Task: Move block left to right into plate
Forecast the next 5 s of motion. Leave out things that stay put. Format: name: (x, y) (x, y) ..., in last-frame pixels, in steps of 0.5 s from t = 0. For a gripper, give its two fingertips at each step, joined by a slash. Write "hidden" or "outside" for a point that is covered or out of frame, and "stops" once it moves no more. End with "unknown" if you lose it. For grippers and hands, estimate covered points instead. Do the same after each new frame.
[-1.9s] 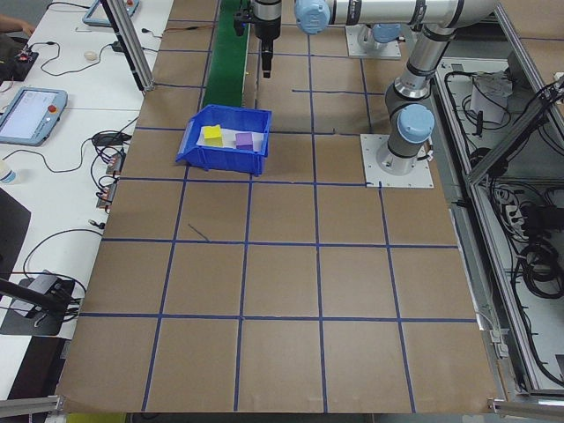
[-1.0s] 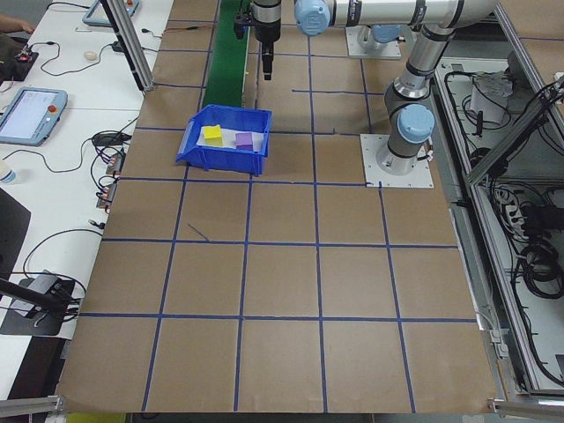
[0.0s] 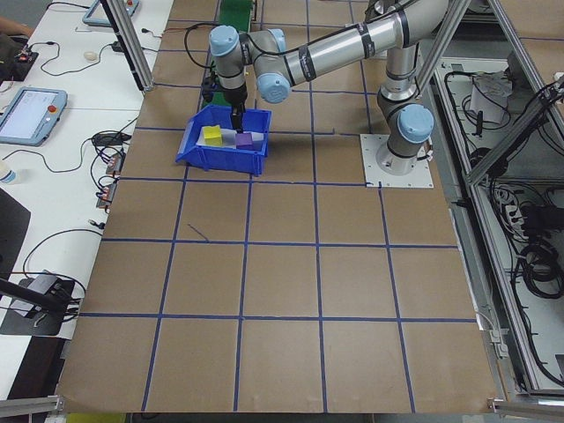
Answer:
purple block: (244, 141) (244, 141) (241, 138) (236, 132) (232, 127) (228, 118) (224, 106) (221, 95) (223, 96) (224, 95) (224, 89)
black gripper: (240, 134)/(240, 126) (244, 142)/(244, 134) (241, 141)/(242, 133) (236, 135)/(236, 128) (230, 130)/(231, 123) (226, 120)/(227, 114) (222, 108)/(223, 102) (219, 96)/(220, 90) (221, 98)/(222, 92) (221, 99)/(222, 91) (208, 105)/(209, 97)

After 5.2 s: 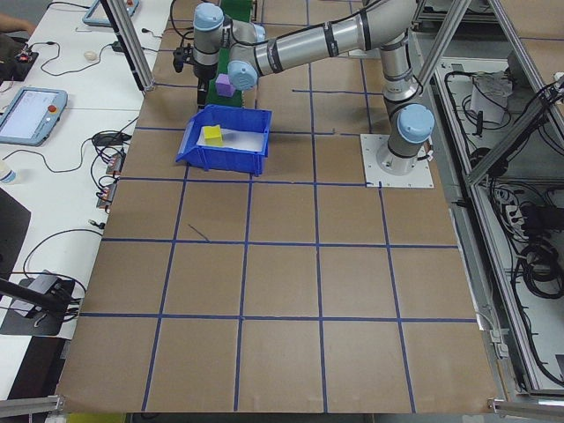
purple block: (225, 85) (226, 80) (226, 74) (227, 68) (228, 63) (229, 59) (230, 55) (231, 51) hidden hidden hidden
yellow block: (212, 137) (212, 137) (212, 136) (212, 136) (212, 134) (212, 125) (214, 113) (218, 95) (219, 94) (220, 92) (221, 89)
black gripper: (201, 108)/(203, 100) (203, 128)/(203, 120) (206, 134)/(206, 125) (209, 139)/(210, 130) (212, 141)/(212, 131) (212, 131)/(212, 122) (213, 117)/(214, 110) (217, 99)/(218, 92) (218, 99)/(219, 91) (221, 97)/(222, 89) (231, 89)/(232, 82)

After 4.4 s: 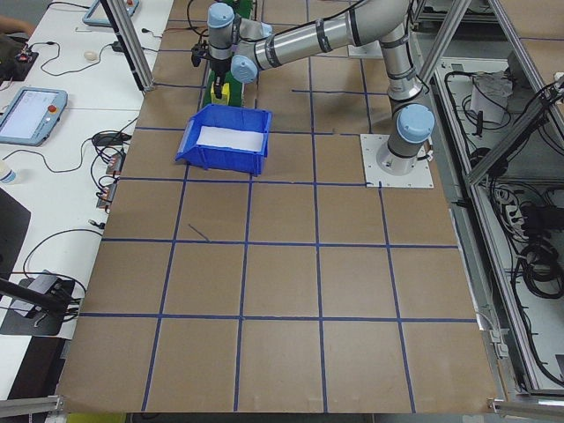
purple block: hidden hidden hidden (234, 30) (235, 27) (235, 24) (236, 21) (237, 17) (237, 15) hidden hidden
yellow block: (220, 93) (221, 90) (221, 86) (222, 82) (223, 77) (224, 71) (225, 66) (225, 61) (226, 56) (227, 51) (227, 46)
black gripper: (219, 99)/(219, 91) (229, 91)/(229, 83) (239, 83)/(239, 76) (249, 76)/(249, 69) (255, 75)/(255, 69) (260, 75)/(260, 69) (264, 75)/(264, 69) stops

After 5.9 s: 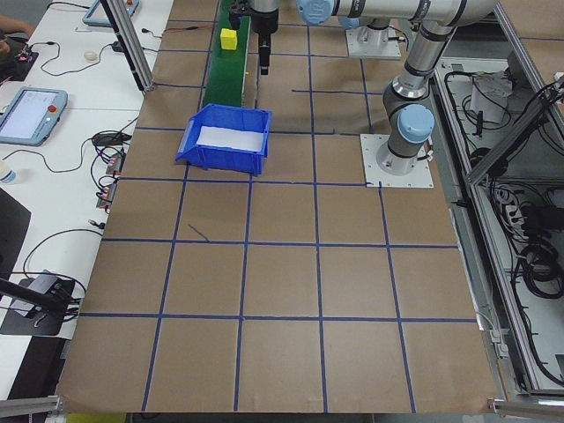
yellow block: (228, 39) (229, 34) (230, 29) (230, 25) (231, 22) (232, 18) (233, 15) (233, 12) hidden hidden hidden

